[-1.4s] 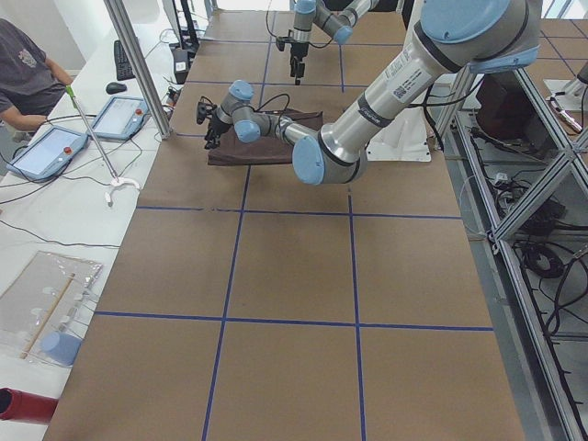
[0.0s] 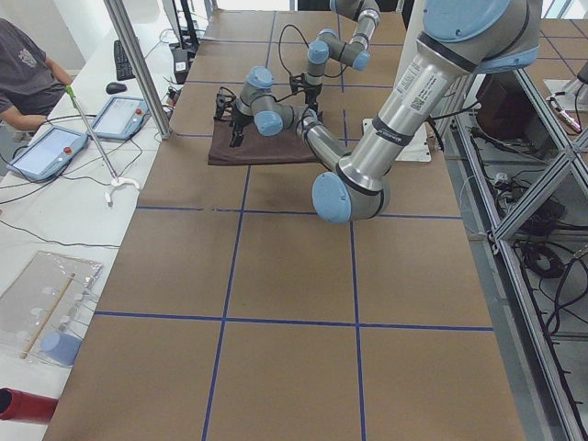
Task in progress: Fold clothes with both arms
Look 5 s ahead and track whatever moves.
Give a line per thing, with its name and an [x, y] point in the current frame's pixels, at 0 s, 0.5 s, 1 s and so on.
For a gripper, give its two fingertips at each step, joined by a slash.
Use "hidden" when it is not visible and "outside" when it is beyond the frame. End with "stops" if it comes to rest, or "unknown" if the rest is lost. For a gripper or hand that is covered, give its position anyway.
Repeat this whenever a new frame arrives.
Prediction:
robot's left gripper: [231, 147]/[231, 128] [232, 147]/[232, 129] [232, 147]/[232, 129] [232, 148]/[232, 129] [232, 148]/[232, 129] [232, 147]/[232, 129] [232, 146]/[232, 128] [233, 146]/[232, 127] [252, 152]/[250, 133] [296, 153]/[288, 135] [324, 159]/[313, 144]
robot's right gripper: [311, 119]/[307, 106] [315, 120]/[311, 106] [317, 120]/[313, 106] [317, 119]/[313, 105] [315, 117]/[311, 103] [312, 115]/[309, 101] [310, 110]/[307, 95] [301, 104]/[298, 90] [293, 100]/[291, 88] stops

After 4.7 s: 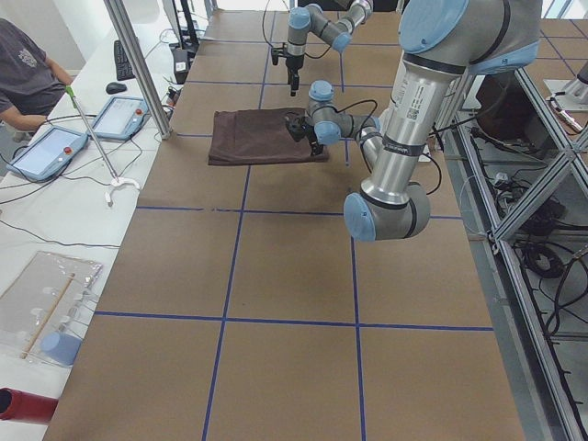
robot's left gripper: [312, 155]/[302, 139] [330, 161]/[318, 147] [331, 162]/[321, 150] [327, 160]/[322, 155] [324, 157]/[323, 156] stops
robot's right gripper: [293, 97]/[290, 86] [293, 97]/[291, 87] [293, 97]/[290, 87] [293, 98]/[291, 87] [293, 98]/[291, 87] [295, 100]/[293, 89] [304, 108]/[305, 98] [309, 115]/[315, 105] [310, 116]/[318, 107] stops

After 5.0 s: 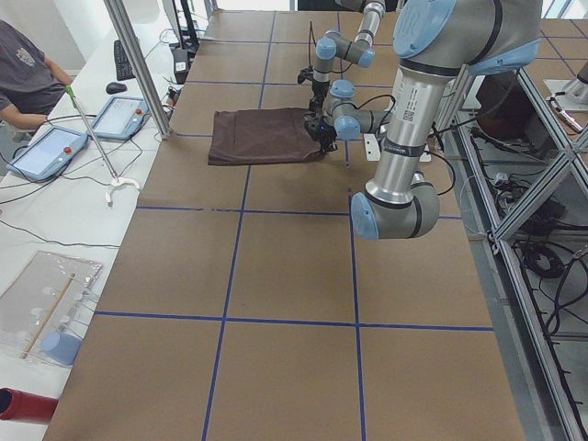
dark brown shirt: [267, 136] [267, 136] [267, 135] [269, 136] [272, 137] [274, 137] [276, 137] [274, 137] [265, 136] [255, 136] [248, 137]
robot's left gripper: [321, 154]/[321, 153] [321, 153]/[321, 152] [322, 151]/[322, 151] [323, 150]/[323, 149] [336, 144]/[336, 144] [345, 143]/[345, 143] [328, 132]/[328, 132] [278, 129]/[278, 129] [240, 144]/[240, 144] [230, 141]/[229, 141] [214, 145]/[211, 136]
robot's right gripper: [313, 118]/[320, 109] [315, 117]/[318, 112] [317, 115]/[317, 115] [316, 114]/[316, 114] [328, 108]/[328, 108] [341, 110]/[341, 109] [315, 106]/[315, 106] [275, 104]/[275, 104] [251, 114]/[251, 113] [242, 109]/[243, 109] [235, 105]/[238, 104]

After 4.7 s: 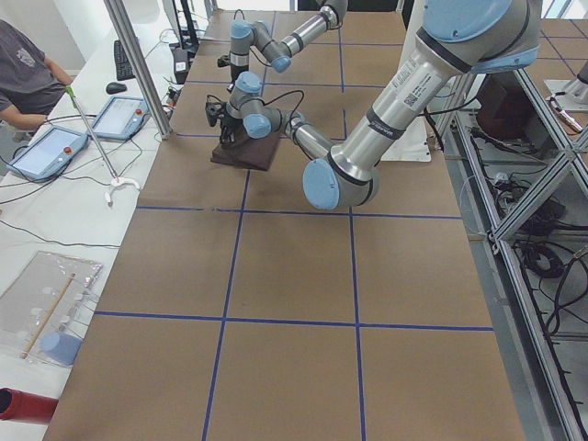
robot's left gripper: [222, 143]/[222, 141] [210, 147]/[207, 132] [208, 149]/[204, 130] [209, 162]/[209, 142] [209, 166]/[209, 145] [209, 166]/[209, 145] [209, 166]/[209, 146] [209, 166]/[209, 145] [209, 164]/[209, 144] [209, 163]/[209, 142] [199, 173]/[202, 152]
robot's right gripper: [239, 106]/[240, 106] [231, 104]/[239, 102] [228, 104]/[242, 99] [235, 115]/[244, 108] [243, 123]/[251, 113] [249, 126]/[256, 117] [253, 124]/[254, 123] [248, 119]/[248, 119] [239, 110]/[239, 109] [236, 108]/[237, 106] [225, 90]/[231, 81]

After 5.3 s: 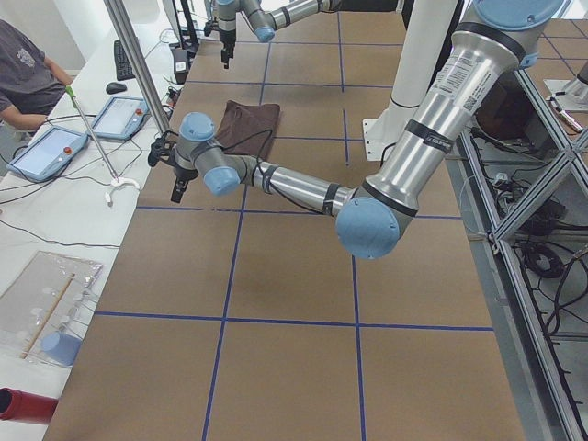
robot's left gripper: [177, 200]/[186, 178] [154, 276]/[174, 252] [179, 319]/[199, 290] [205, 334]/[220, 303] [236, 311]/[247, 280] [241, 330]/[255, 298] [239, 329]/[253, 298] stops
robot's right gripper: [228, 71]/[232, 61] [248, 33]/[250, 25] [269, 22]/[271, 15] [276, 20]/[278, 13] [284, 17]/[285, 11] [290, 13]/[292, 8] [291, 12]/[294, 7] [295, 7]/[297, 1] stops

